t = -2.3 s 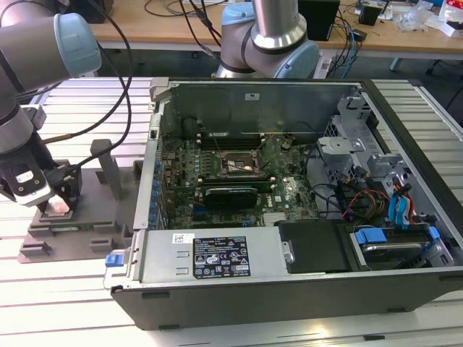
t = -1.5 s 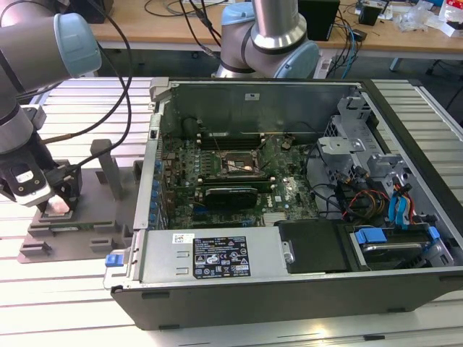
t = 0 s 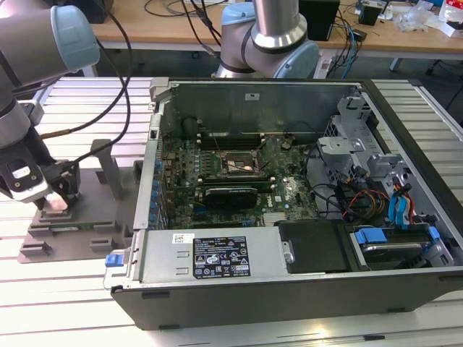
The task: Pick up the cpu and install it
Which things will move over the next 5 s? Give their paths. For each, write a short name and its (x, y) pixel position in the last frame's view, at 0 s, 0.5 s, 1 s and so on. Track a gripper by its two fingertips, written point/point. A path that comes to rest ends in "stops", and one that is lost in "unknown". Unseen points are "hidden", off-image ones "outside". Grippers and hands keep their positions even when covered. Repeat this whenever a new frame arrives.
square silver CPU chip: (56, 202) (55, 201) (54, 200) (54, 199) (53, 198) (52, 197) (51, 196) (51, 195) stops
gripper: (73, 204)/(49, 206) (72, 203)/(47, 205) (72, 202)/(47, 204) (71, 201)/(46, 204) (71, 200)/(46, 203) (70, 200)/(45, 202) (70, 199)/(45, 201) (70, 198)/(44, 201) stops

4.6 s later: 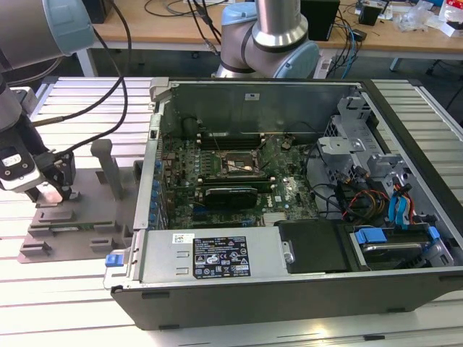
square silver CPU chip: (49, 193) (48, 192) (47, 191) (47, 191) (46, 190) (45, 189) (45, 188) (44, 187) (43, 186) stops
gripper: (69, 197)/(43, 199) (68, 196)/(42, 198) (67, 195)/(41, 197) (67, 194)/(41, 196) (66, 193)/(40, 195) (65, 192)/(39, 194) (65, 191)/(38, 193) (64, 190)/(38, 192) stops

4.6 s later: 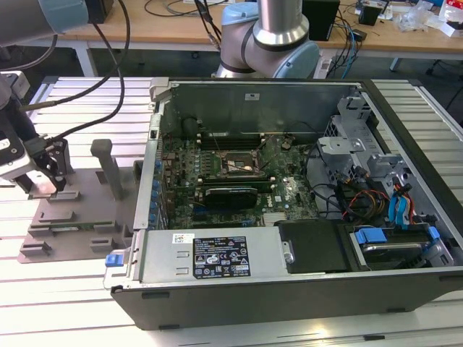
square silver CPU chip: (43, 185) (41, 184) (40, 183) (40, 182) (39, 180) (37, 179) (36, 178) (35, 176) (34, 175) stops
gripper: (63, 188)/(36, 190) (63, 187)/(36, 190) (61, 186)/(34, 188) (61, 184)/(33, 186) (60, 183)/(32, 185) (59, 181)/(31, 184) (58, 180)/(30, 182) (57, 179)/(30, 181) (57, 178)/(29, 180) stops

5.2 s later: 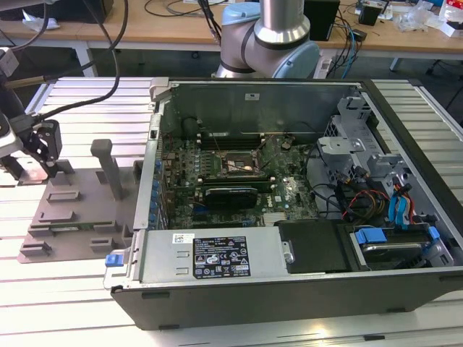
square silver CPU chip: (33, 173) (31, 172) (29, 168) (28, 166) (27, 165) (26, 164) (24, 162) (23, 161) (22, 158) (14, 147) (7, 137)
gripper: (55, 175)/(27, 177) (54, 173)/(26, 176) (52, 169)/(23, 172) (51, 168)/(22, 171) (51, 167)/(21, 169) (50, 166)/(20, 168) (49, 164)/(19, 166) (48, 163)/(18, 165) (46, 159)/(16, 161) (39, 147)/(7, 149) (35, 140)/(2, 142)

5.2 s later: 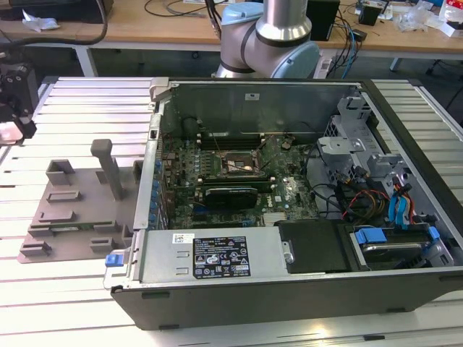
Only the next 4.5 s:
square silver CPU chip: (5, 134) (2, 129) (1, 126) (0, 123) (8, 123) (16, 122) (27, 122) (40, 122) (52, 122) (61, 122)
gripper: (33, 138)/(1, 140) (30, 132)/outside (27, 127)/outside (26, 126)/outside (31, 126)/outside (43, 125)/(9, 128) (54, 125)/(21, 127) (63, 125)/(30, 127) (78, 125)/(46, 127) (86, 125)/(53, 127)

